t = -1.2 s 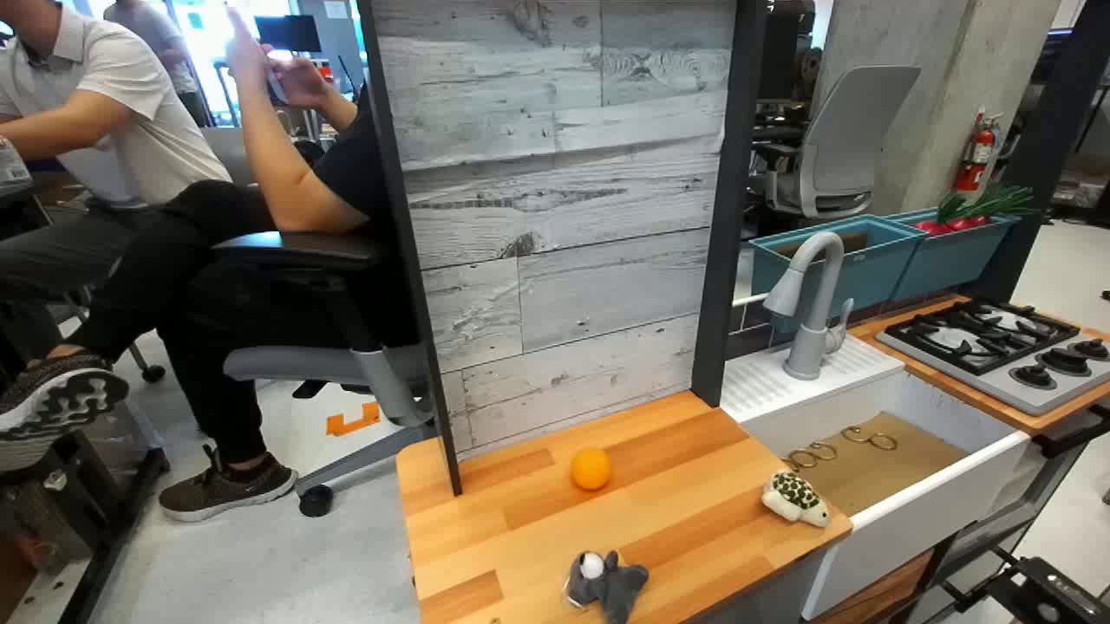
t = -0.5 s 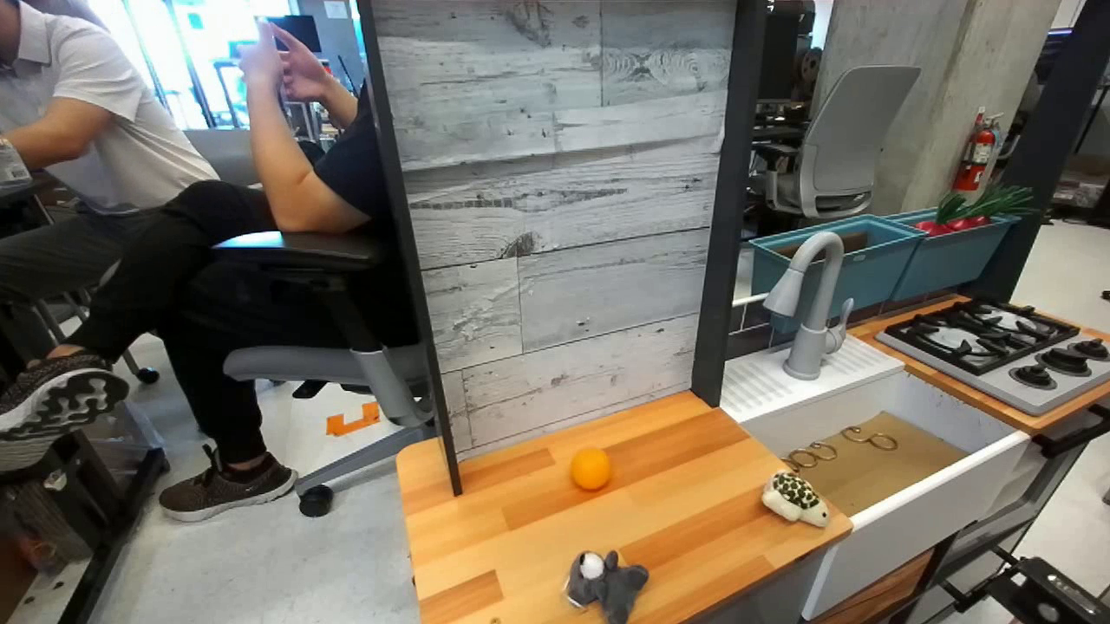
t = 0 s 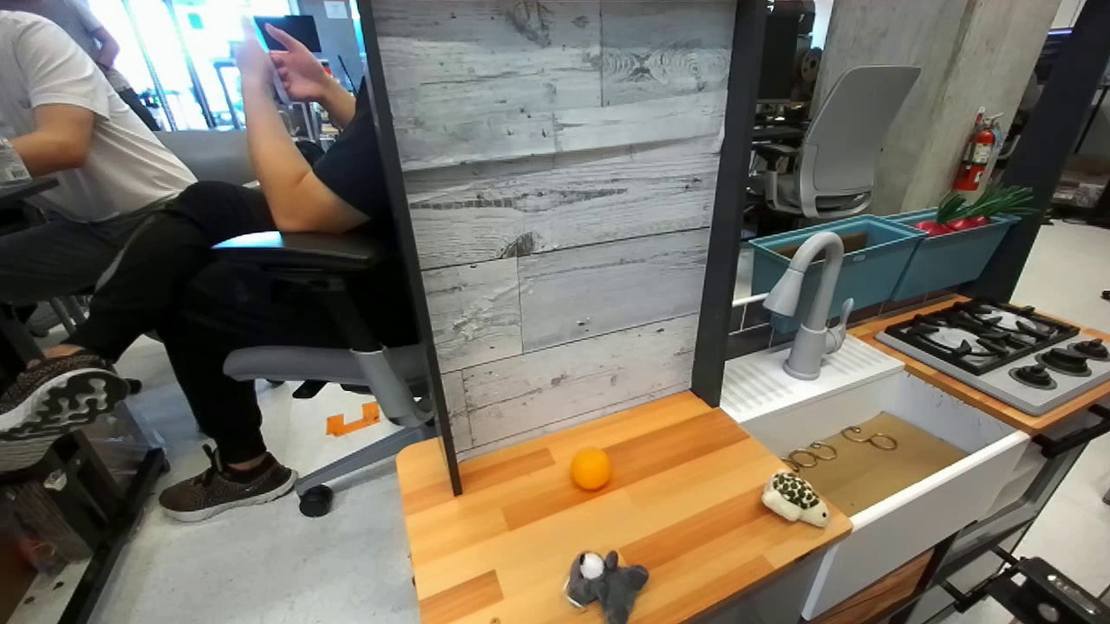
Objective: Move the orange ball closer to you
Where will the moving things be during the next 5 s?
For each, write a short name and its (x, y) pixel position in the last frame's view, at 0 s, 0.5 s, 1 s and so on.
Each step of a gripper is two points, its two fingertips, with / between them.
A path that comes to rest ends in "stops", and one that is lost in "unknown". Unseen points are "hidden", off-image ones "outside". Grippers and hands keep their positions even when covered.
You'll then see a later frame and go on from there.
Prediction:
orange ball: (591, 468) (591, 468) (591, 468) (591, 468) (591, 468) (591, 468) (591, 468) (590, 470) (588, 470) (594, 468) (654, 489)
gripper: outside outside outside/(1096, 289) (908, 388)/(804, 418) (713, 392)/(624, 413) (645, 412)/(569, 433) (639, 451)/(567, 477) (626, 474)/(574, 495) (605, 485)/(573, 500) (610, 478)/(578, 494) (676, 504)/(642, 520)

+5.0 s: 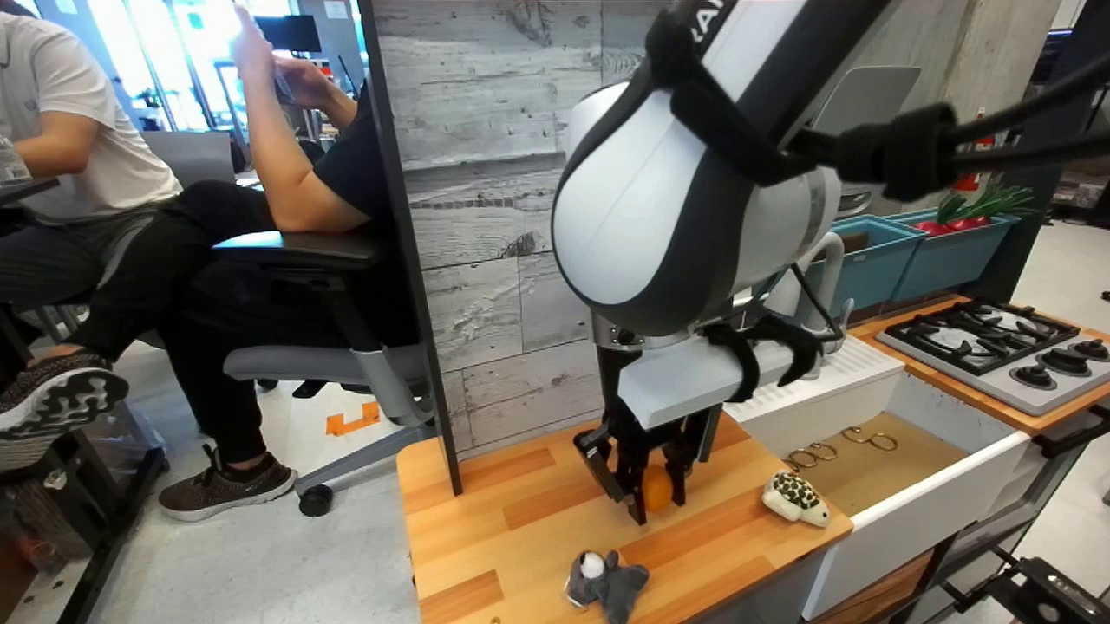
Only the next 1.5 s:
orange ball: (654, 489) (715, 522) stops
gripper: (676, 504)/(642, 520) (735, 537)/(700, 553) (742, 530)/(691, 554) (757, 522)/(677, 560)

